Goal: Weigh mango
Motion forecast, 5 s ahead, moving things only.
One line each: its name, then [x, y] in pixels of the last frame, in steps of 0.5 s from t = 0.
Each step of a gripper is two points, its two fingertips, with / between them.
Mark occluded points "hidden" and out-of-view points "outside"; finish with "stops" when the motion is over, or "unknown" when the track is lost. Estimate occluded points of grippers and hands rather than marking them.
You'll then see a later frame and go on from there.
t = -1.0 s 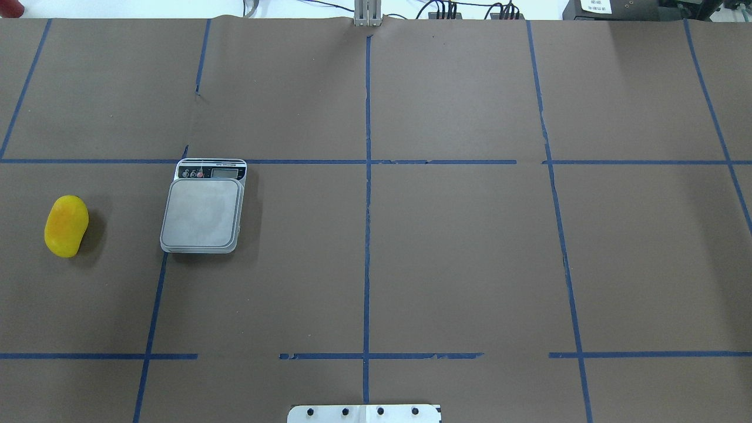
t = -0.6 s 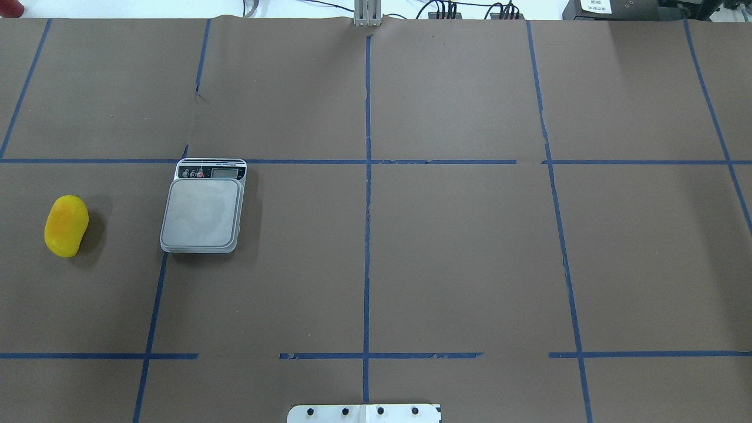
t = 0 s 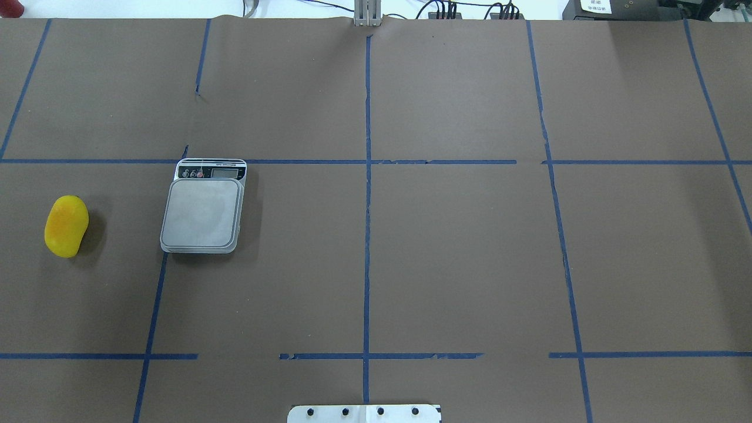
yellow mango: [66, 226] [66, 226] [67, 227] [68, 228] [70, 227] [105, 211] [179, 191] [197, 201] stops
robot's left gripper: outside outside/[21, 196] [28, 219]/[69, 221] [49, 215]/[86, 217] [55, 217]/[82, 218] [85, 194]/[112, 193] [166, 178]/[192, 174] [181, 191]/[208, 187] [140, 166]/[182, 160] outside/[15, 148] outside

